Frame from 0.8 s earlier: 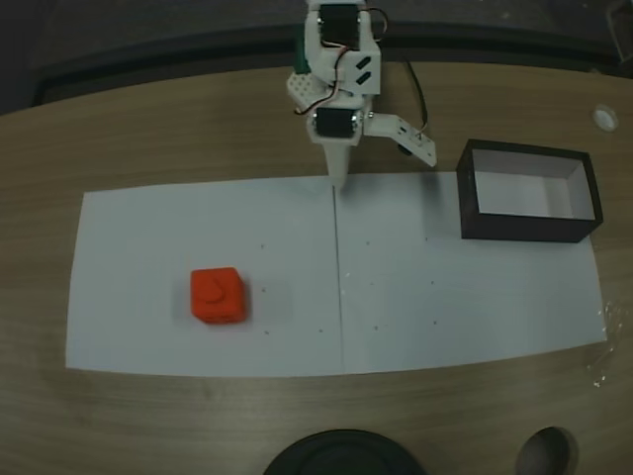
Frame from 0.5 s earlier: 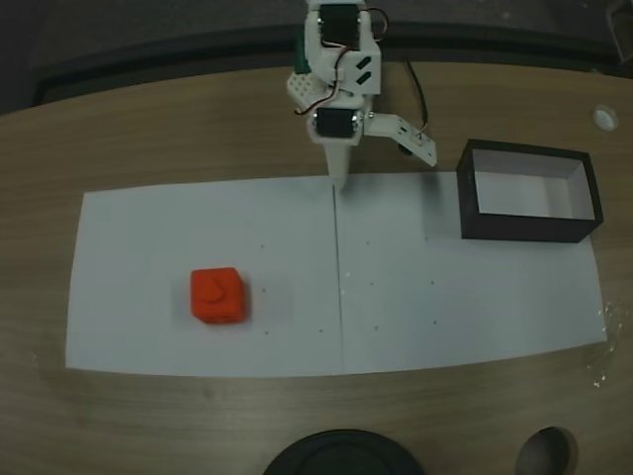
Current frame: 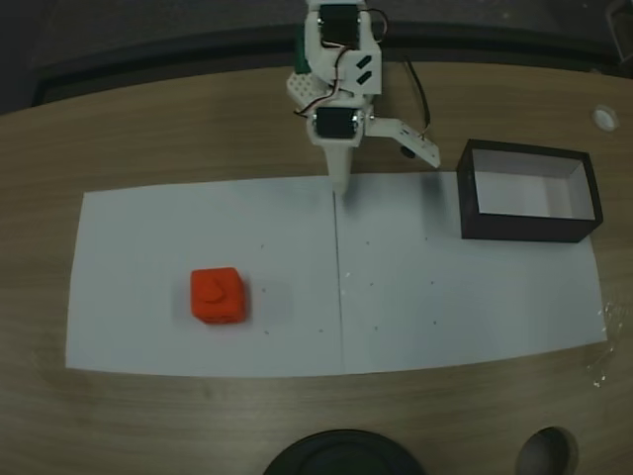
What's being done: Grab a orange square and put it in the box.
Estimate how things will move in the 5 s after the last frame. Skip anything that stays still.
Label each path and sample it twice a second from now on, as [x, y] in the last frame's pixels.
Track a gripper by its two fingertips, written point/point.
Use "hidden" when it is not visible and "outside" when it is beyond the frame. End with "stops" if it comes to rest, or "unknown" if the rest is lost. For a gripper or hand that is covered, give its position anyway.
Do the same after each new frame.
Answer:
orange cube: [218, 295] [218, 295] [218, 295] [218, 295] [218, 295] [218, 295] [218, 295] [218, 295] [236, 282] [478, 133] [546, 103]
gripper: [340, 207]/[340, 207] [340, 203]/[340, 203] [339, 204]/[339, 204] [274, 148]/[292, 176] [243, 184]/[263, 192] [225, 268]/[247, 231] [223, 306]/[243, 266] [224, 315]/[242, 276] [216, 313]/[225, 292] [545, 159]/[517, 155] [563, 85]/[541, 88]

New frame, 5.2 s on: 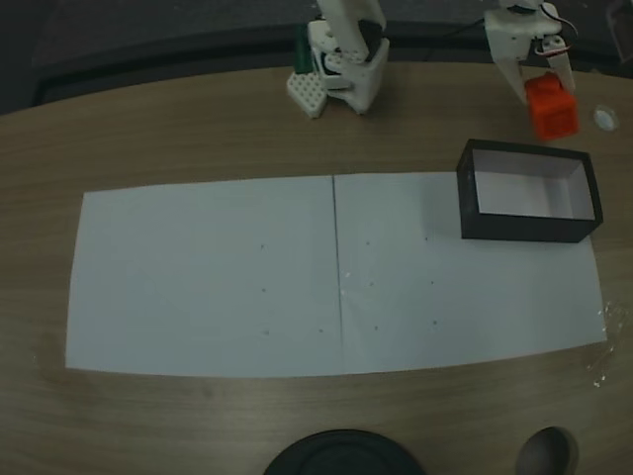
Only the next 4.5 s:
orange cube: [551, 106] [554, 160] [547, 170] [541, 172] [552, 186] [562, 194] stops
gripper: [581, 98]/[560, 102] [585, 165]/[564, 165] [584, 166]/[563, 166] [570, 170]/[549, 168] [569, 170]/[534, 165] [526, 163]/[526, 163] [360, 89]/[360, 89] [319, 74]/[319, 74] [310, 151]/[310, 151] [314, 213]/[314, 213]

